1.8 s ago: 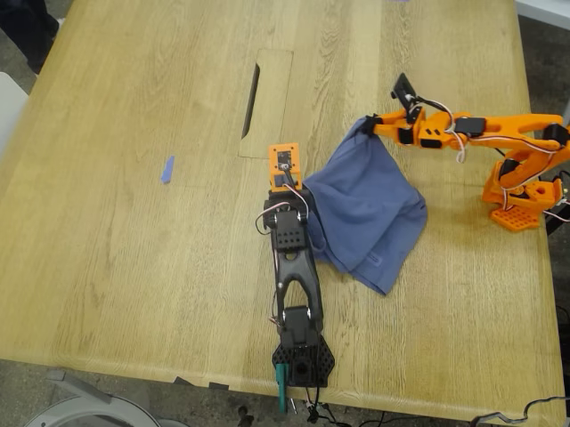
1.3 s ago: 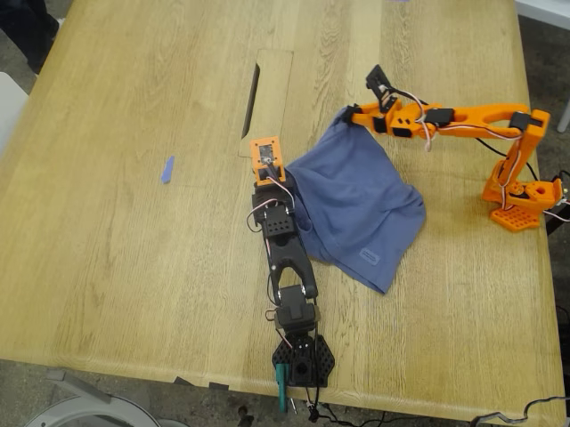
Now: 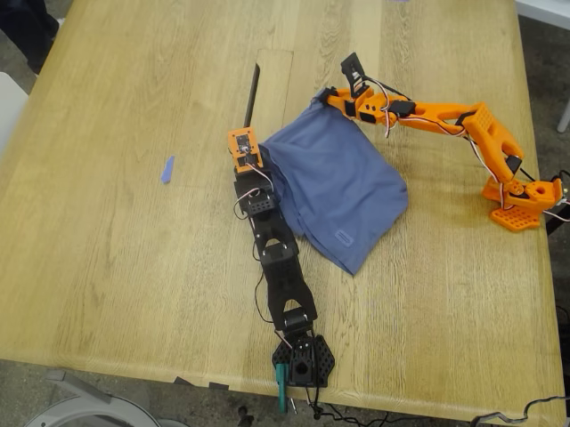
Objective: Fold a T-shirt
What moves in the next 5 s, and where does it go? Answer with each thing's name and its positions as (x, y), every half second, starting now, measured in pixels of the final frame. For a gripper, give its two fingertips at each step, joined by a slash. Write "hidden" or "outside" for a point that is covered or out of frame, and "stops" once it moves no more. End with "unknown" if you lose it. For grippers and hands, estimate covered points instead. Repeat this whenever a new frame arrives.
blue T-shirt: (335, 181) (330, 175) (328, 170) (334, 174) (341, 179) (343, 185) (343, 192) (342, 200) (343, 206) (345, 209) (347, 213)
left gripper: (256, 148)/(262, 146) (252, 142)/(258, 140) (251, 140)/(257, 138) (260, 154)/(266, 152) (280, 172)/(286, 171) (299, 189)/(305, 189) (313, 205)/(320, 206) (330, 225)/(336, 226) (346, 243)/(352, 245) (346, 257)/(361, 259) (328, 273)/(362, 276)
right gripper: (315, 100)/(318, 93) (314, 91)/(316, 84) (315, 83)/(317, 77) (330, 84)/(329, 78) (353, 96)/(350, 90) (370, 110)/(367, 105) (385, 130)/(382, 126) (396, 149)/(392, 145) (401, 164)/(398, 158) (409, 179)/(408, 166) (424, 206)/(429, 173)

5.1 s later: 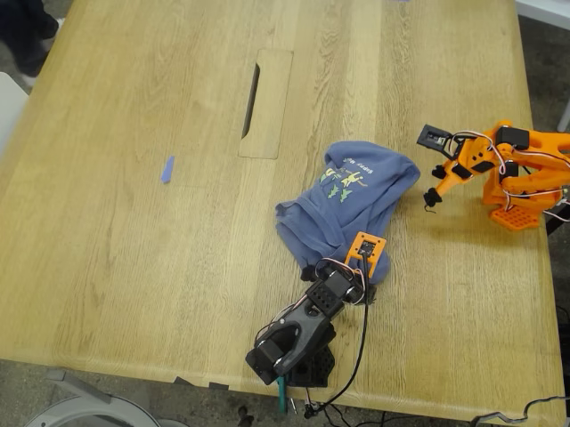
left gripper: (305, 276)/(359, 275) (325, 242)/(352, 243) (337, 213)/(343, 214) (326, 209)/(332, 209) (307, 209)/(313, 208) (285, 210)/(290, 208) (297, 204)/(303, 202) (318, 200)/(324, 199) (299, 202)/(305, 200) (286, 205)/(291, 203) (267, 224)/(271, 220)
right gripper: (427, 204)/(433, 173) (413, 176)/(415, 159) (393, 160)/(392, 153) (376, 177)/(374, 170) (391, 181)/(390, 174) (414, 179)/(412, 172) (408, 163)/(407, 155) (380, 173)/(378, 165) (376, 185)/(375, 178) (390, 186)/(388, 179) (411, 175)/(410, 168)

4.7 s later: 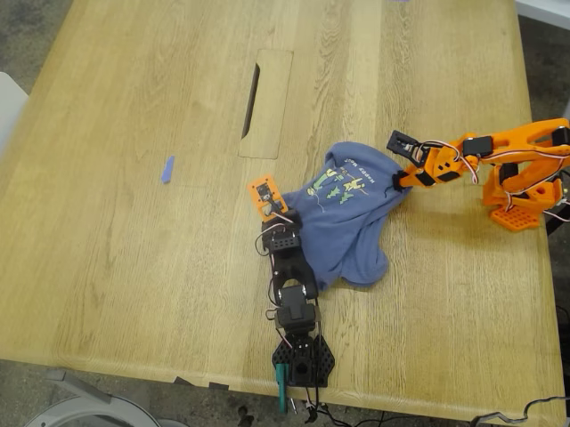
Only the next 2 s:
left gripper: (285, 206)/(290, 204) (258, 233)/(262, 229) (231, 259)/(234, 254) (227, 303)/(227, 297) (230, 329)/(229, 323)
right gripper: (395, 186)/(393, 179) (419, 169)/(419, 162) (444, 153)/(445, 146) (506, 133)/(509, 129) (532, 129)/(537, 128)

